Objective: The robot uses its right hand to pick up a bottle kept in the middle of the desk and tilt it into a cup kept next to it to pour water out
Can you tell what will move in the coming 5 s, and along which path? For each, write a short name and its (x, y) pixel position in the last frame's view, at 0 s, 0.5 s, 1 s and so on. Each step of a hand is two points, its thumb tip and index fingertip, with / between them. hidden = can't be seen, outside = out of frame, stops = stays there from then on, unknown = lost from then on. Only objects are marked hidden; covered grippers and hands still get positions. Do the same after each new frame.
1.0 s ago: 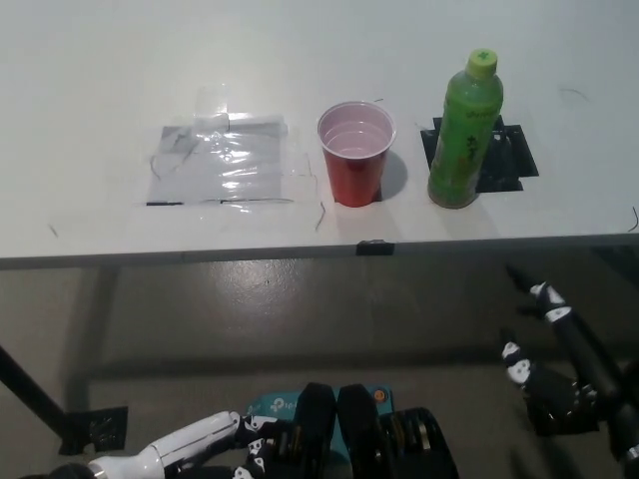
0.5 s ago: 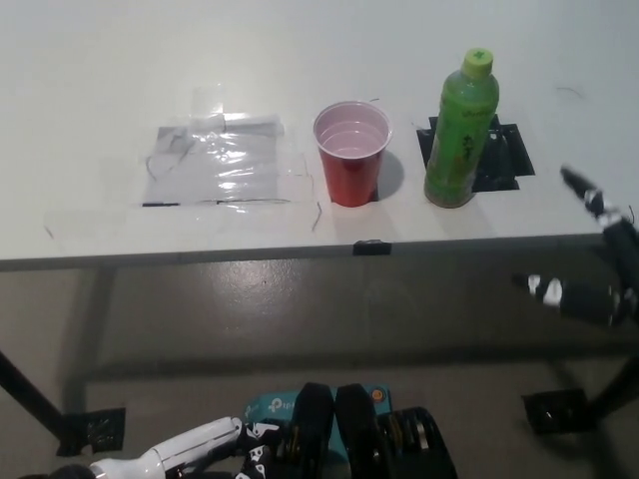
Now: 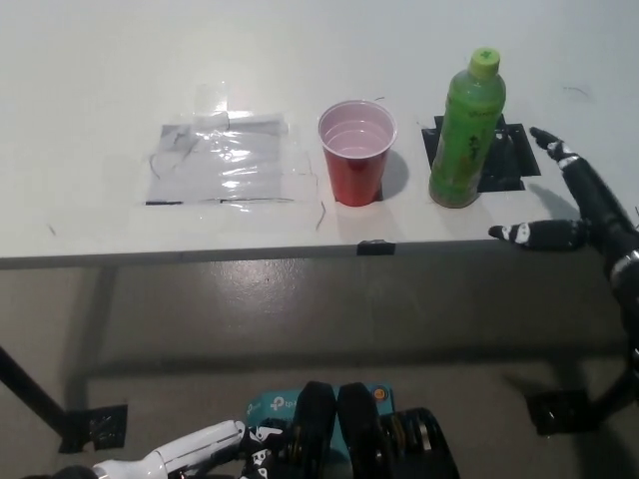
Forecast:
green tea bottle: (466, 131) (466, 131) (466, 131) (464, 130) (457, 126) (470, 119) (461, 103) (466, 75) (454, 118) (453, 138) (451, 113)
right robot hand: (489, 232)/(530, 130) (450, 232)/(482, 151) (447, 209)/(486, 129) (437, 177)/(470, 115) (427, 167)/(458, 115) (434, 161)/(467, 120) (426, 130)/(466, 94) (435, 102)/(474, 69) (446, 149)/(449, 88) (457, 155)/(440, 115) (464, 132)/(439, 91)
left robot hand: (264, 477)/(288, 437) (266, 477)/(290, 439) (264, 477)/(289, 444) (266, 477)/(292, 452) (269, 477)/(297, 462) (274, 477)/(303, 475) stops

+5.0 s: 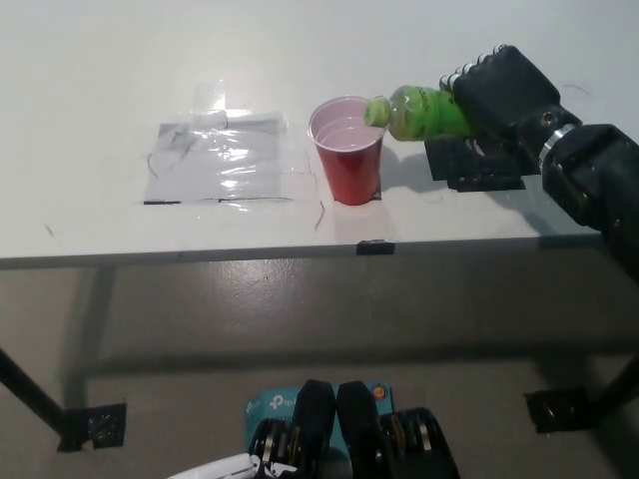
green tea bottle: (451, 114) (451, 105) (455, 87) (456, 65) (456, 61) (454, 54) (464, 100) (446, 126) (458, 109) (460, 122) (463, 132)
right robot hand: (464, 133)/(439, 92) (467, 125)/(439, 83) (472, 105)/(444, 64) (467, 80)/(434, 47) (464, 74)/(427, 49) (471, 72)/(444, 29) (463, 129)/(459, 74) (417, 152)/(454, 109) (419, 127)/(466, 102) (437, 152)/(466, 108) (437, 161)/(472, 119)
left robot hand: (273, 477)/(303, 475) (273, 477)/(303, 475) (273, 477)/(303, 475) (273, 477)/(303, 475) (273, 477)/(303, 475) (272, 477)/(302, 474) (272, 477)/(302, 477) (272, 477)/(301, 477) (272, 477)/(301, 477) (267, 477)/(296, 472) (264, 477)/(293, 464)

